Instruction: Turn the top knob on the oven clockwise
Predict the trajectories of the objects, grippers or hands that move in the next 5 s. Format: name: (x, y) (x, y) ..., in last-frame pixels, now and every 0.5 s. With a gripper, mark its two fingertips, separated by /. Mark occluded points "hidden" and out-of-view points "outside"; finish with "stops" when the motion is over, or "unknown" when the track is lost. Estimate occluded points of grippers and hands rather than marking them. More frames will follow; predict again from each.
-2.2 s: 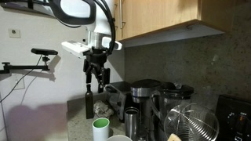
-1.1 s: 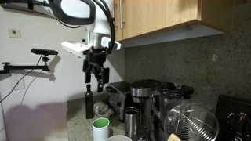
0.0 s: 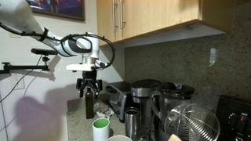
gripper: (96, 99)/(83, 98) (110, 105)/(97, 105) (118, 104)/(106, 106) (118, 105)/(106, 107) (116, 107)/(106, 111) (114, 106)/(104, 111) (113, 103)/(105, 109) (115, 102)/(107, 108) (116, 102)/(109, 108) (119, 101)/(111, 107) (120, 100)/(113, 107)

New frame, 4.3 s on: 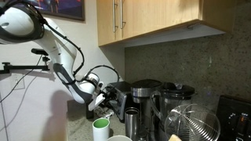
gripper: (118, 102)/(110, 108) (119, 100)/(112, 107) (120, 99)/(114, 106) (117, 101)/(111, 108) (115, 101)/(109, 108) (115, 101)/(109, 108) (118, 101)/(112, 108) (120, 101)/(114, 108) (122, 102)/(117, 108) (121, 104)/(119, 106) (120, 104)/(119, 106)

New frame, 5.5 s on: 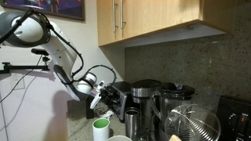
gripper: (120, 104)/(119, 105) (121, 105)/(119, 106) (121, 109)/(120, 109) (121, 109)/(120, 109) (120, 109)/(120, 109) (119, 110)/(119, 110) (114, 116)/(113, 116) (114, 116)/(109, 114) (114, 111)/(105, 110) (112, 105)/(102, 104) (111, 99)/(100, 99)

